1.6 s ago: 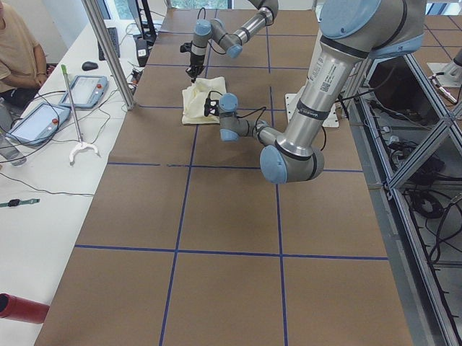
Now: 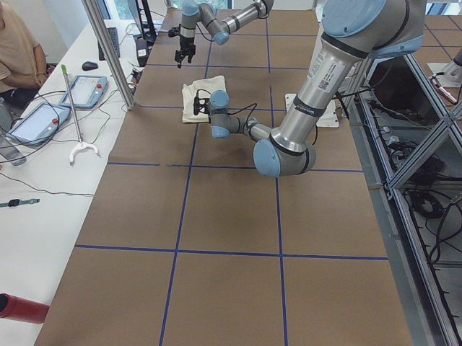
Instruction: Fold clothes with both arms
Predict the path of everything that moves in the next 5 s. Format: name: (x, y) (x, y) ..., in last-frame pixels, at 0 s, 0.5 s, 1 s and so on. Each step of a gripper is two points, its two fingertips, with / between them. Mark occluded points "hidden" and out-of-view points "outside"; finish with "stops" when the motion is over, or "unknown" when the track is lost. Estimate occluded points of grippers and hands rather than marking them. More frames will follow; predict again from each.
robot's left gripper: (209, 115)/(209, 115) (211, 120)/(211, 120) (205, 125)/(205, 125) (170, 157)/(170, 157) (134, 185)/(134, 184) (145, 210)/(149, 203) (166, 232)/(176, 209) (173, 220)/(181, 195) (174, 222)/(182, 197) (174, 227)/(182, 203) (169, 227)/(178, 202)
robot's right gripper: (180, 69)/(189, 64) (180, 69)/(189, 64) (182, 66)/(190, 61) (186, 37)/(192, 32) (202, 19)/(204, 14) (214, 19)/(215, 14) (215, 17)/(217, 12) (215, 17)/(216, 11) (217, 17)/(218, 11) (219, 10)/(221, 4) (218, 10)/(219, 4)

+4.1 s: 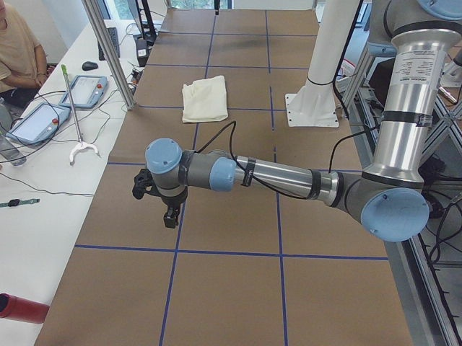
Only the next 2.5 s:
robot's left gripper: (175, 223)/(183, 199) (173, 228)/(181, 203) (168, 226)/(177, 201) (165, 219)/(175, 195) stops

